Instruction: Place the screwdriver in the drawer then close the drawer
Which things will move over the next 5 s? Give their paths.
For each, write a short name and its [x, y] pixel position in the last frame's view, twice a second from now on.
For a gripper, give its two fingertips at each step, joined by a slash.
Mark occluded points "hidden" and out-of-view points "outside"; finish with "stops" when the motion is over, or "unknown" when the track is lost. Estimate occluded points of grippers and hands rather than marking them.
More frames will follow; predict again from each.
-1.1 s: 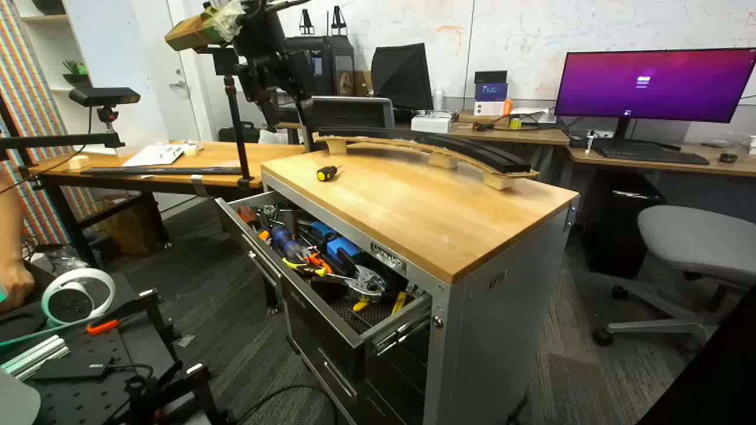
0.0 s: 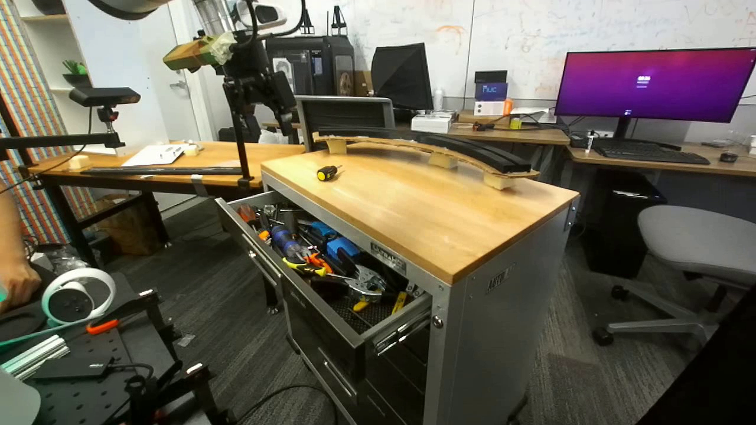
black and yellow screwdriver: [328, 172] [328, 172] [328, 172] [328, 172] [306, 178] [278, 185] [249, 191] [249, 203] [251, 216] stops
gripper: [288, 135]/[258, 137] [299, 141]/[273, 144] [337, 154]/[312, 156] [346, 176]/[326, 175] [351, 176]/[344, 176] [328, 186]/[325, 186] [268, 195]/[265, 195] [262, 191]/[259, 191] [280, 202]/[262, 207] [263, 203]/[243, 209] [230, 242]/[220, 240]

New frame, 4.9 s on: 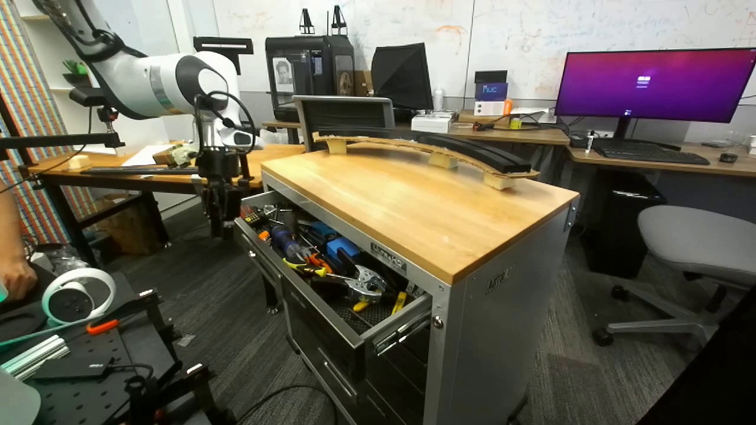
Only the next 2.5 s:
black metal tool drawer: [317, 264] [328, 261] [345, 253] [353, 249] stops
gripper: [229, 239]/[218, 237] [249, 243]/[248, 243] [284, 220]/[282, 220] [298, 214]/[297, 214] [291, 193]/[280, 194] [260, 159]/[239, 162]

